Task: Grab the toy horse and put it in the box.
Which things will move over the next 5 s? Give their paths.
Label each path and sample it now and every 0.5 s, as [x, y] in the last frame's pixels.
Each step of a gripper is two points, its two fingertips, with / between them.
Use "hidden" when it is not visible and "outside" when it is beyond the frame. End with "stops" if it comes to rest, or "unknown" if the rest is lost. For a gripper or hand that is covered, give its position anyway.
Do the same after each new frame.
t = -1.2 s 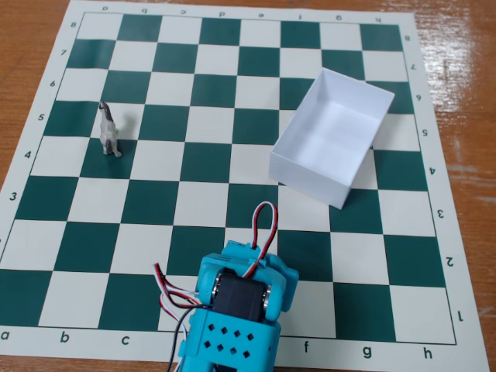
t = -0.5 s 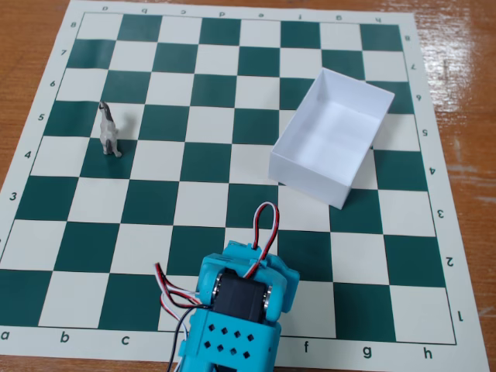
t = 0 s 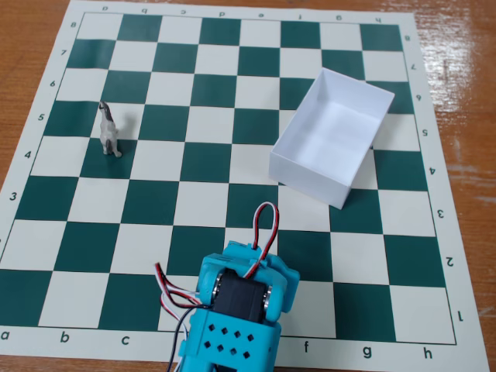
gripper: outside outside outside outside outside [214, 300]/[215, 315] [186, 233]/[193, 275] [150, 203]/[162, 242] [139, 213]/[153, 249] [152, 211]/[164, 249] [151, 208]/[161, 239]

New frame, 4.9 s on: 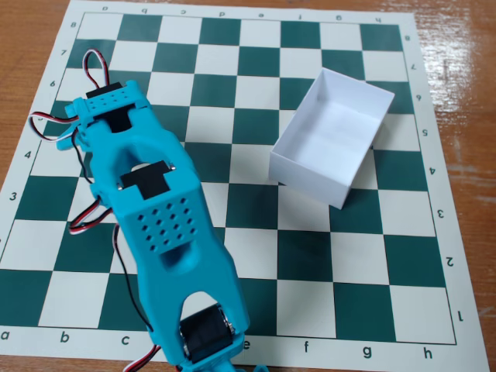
gray toy horse: hidden hidden hidden [343, 84] [341, 98] hidden hidden hidden [336, 124] stops
gripper: [150, 209]/[163, 247] [152, 207]/[154, 213] [179, 189]/[180, 196] [269, 219]/[265, 227] [299, 208]/[295, 216] [317, 179]/[307, 198] [302, 198]/[292, 219] [234, 320]/[234, 320] outside outside outside

